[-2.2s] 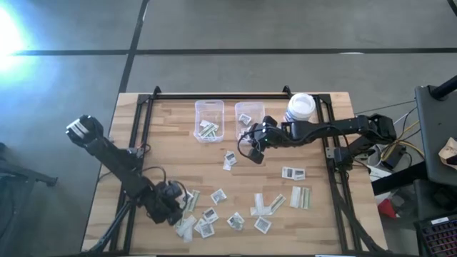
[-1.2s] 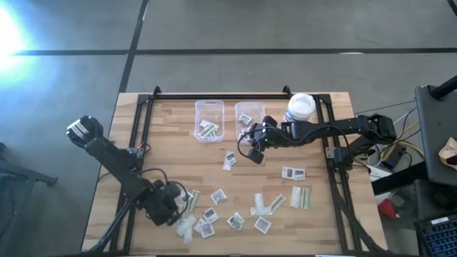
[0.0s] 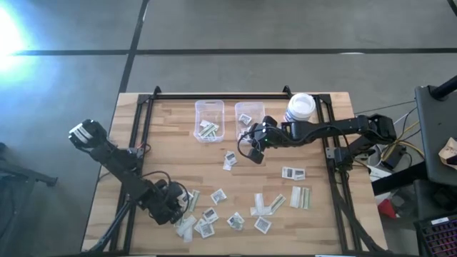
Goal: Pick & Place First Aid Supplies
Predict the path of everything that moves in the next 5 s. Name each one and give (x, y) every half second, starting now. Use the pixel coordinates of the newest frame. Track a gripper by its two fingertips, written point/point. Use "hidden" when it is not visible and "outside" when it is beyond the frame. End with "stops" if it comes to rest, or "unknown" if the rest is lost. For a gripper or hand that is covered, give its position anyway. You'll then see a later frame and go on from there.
wrapped adhesive bandage: (181, 219) (181, 219) (180, 219) (179, 219) (182, 211) (185, 203) (189, 191) (194, 162) (202, 136) (203, 127) (204, 118)
robot's left gripper: (178, 201)/(181, 208) (176, 203)/(179, 209) (175, 203)/(178, 208) (176, 203)/(177, 205) (178, 206)/(178, 206) (181, 203)/(181, 203) (188, 179)/(188, 179) (191, 152)/(191, 152) (197, 129)/(197, 129) (197, 109)/(197, 109) (198, 106)/(198, 106)
robot's right gripper: (249, 142)/(250, 139) (249, 141)/(250, 139) (249, 142)/(250, 139) (249, 141)/(250, 139) (249, 141)/(250, 139) (249, 142)/(250, 139) (248, 149)/(249, 147) (251, 167)/(252, 164) (254, 176)/(255, 173) (252, 176)/(252, 174) (251, 178)/(251, 176)

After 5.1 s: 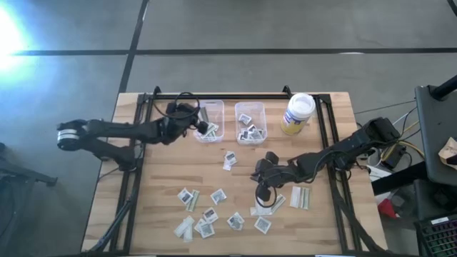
wrapped adhesive bandage: (204, 116) (208, 120) (211, 123) stops
robot's left gripper: (199, 107)/(199, 107) (202, 114)/(202, 114) (202, 115)/(204, 116) (202, 114)/(205, 116) (207, 126)/(209, 129) (208, 157)/(209, 162) (206, 171)/(207, 175) stops
robot's right gripper: (251, 178)/(251, 176) (251, 178)/(251, 176) (251, 178)/(251, 176) (251, 179)/(252, 177) (255, 191)/(255, 189) (262, 192)/(263, 190) (283, 187)/(284, 185) (293, 190)/(294, 188) (294, 180)/(295, 178) (301, 177)/(304, 173) (303, 174)/(308, 171)

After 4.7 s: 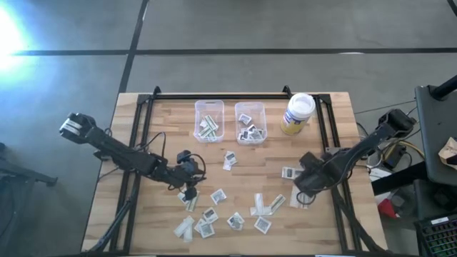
square wipe packet: (299, 174) (299, 174) (299, 174) (299, 174) (299, 174) (298, 174) (297, 174) (293, 176) (287, 173) (278, 145) (269, 120)
square wipe packet: (288, 173) (288, 173) (288, 173) (288, 173) (288, 173) (288, 173) (288, 173) (285, 176) (281, 176) (282, 179) (283, 182)
robot's right gripper: (304, 174)/(309, 170) (300, 176)/(305, 174) (303, 179)/(308, 177) (303, 177)/(308, 175) (301, 177)/(306, 176) (300, 175)/(305, 175) (301, 175)/(303, 175) (300, 176)/(301, 176) (290, 174)/(291, 173) (281, 153)/(282, 152) (273, 120)/(274, 119)

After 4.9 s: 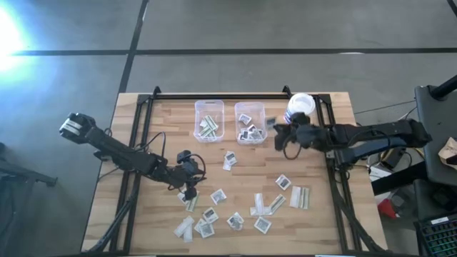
square wipe packet: (271, 123) (265, 107) (261, 114) (256, 120) (252, 126) stops
robot's left gripper: (205, 174)/(206, 178) (205, 174)/(206, 178) (205, 174)/(206, 178) (205, 174)/(206, 178) (205, 174)/(206, 178) (203, 177)/(204, 181) (203, 176)/(204, 182) (209, 177)/(210, 186) (214, 183)/(215, 193) (223, 192)/(224, 201) (224, 193)/(225, 203)
robot's right gripper: (274, 126)/(275, 126) (268, 110)/(270, 109) (261, 120)/(262, 119) (259, 127)/(260, 126) (259, 132)/(260, 130) (261, 155)/(262, 154) (267, 169)/(268, 167) stops

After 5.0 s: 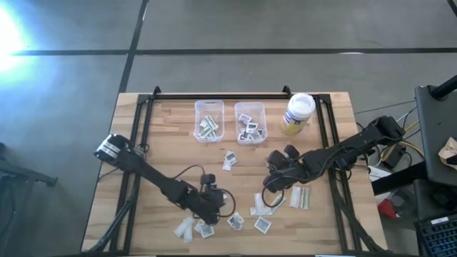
square wipe packet: (218, 196) (218, 196) (218, 195) (218, 194) (217, 192) (215, 193) (217, 197) (220, 203) (223, 202) (225, 198) (227, 192)
robot's left gripper: (224, 194)/(225, 203) (223, 192)/(224, 201) (223, 192)/(225, 199) (222, 194)/(223, 195) (221, 196)/(221, 196) (221, 197)/(221, 197) (221, 200)/(221, 200) (222, 210)/(222, 210) (224, 205)/(224, 205) (226, 202)/(226, 202) (228, 196)/(228, 196)
robot's right gripper: (268, 167)/(269, 166) (268, 167)/(268, 166) (267, 167)/(268, 166) (267, 167)/(268, 166) (267, 167)/(268, 166) (260, 179)/(261, 177) (254, 186)/(254, 184) (243, 198)/(243, 195) (238, 204)/(236, 196) (234, 201)/(233, 193) (232, 195)/(231, 187)

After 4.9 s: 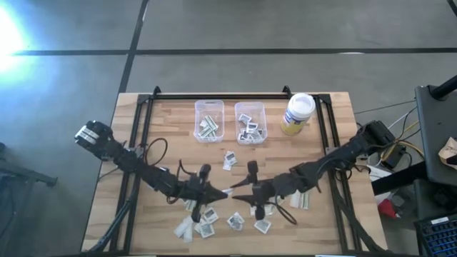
square wipe packet: (227, 193) (230, 190) (232, 190) (235, 186) (238, 172) (241, 143) (246, 130) (250, 126) (250, 129) stops
robot's left gripper: (228, 196)/(228, 196) (230, 191)/(230, 191) (230, 191)/(230, 191) (229, 191)/(229, 193) (227, 185)/(226, 194) (213, 174)/(214, 182) (205, 172)/(206, 179) (200, 170)/(201, 178) (198, 173)/(199, 180) (193, 182)/(194, 189) (187, 184)/(188, 190)
robot's right gripper: (232, 197)/(231, 188) (231, 193)/(230, 188) (232, 190)/(232, 190) (237, 189)/(237, 189) (241, 175)/(241, 175) (242, 146)/(242, 146) (246, 126)/(246, 126) (253, 131)/(253, 131) (255, 130)/(255, 130) stops

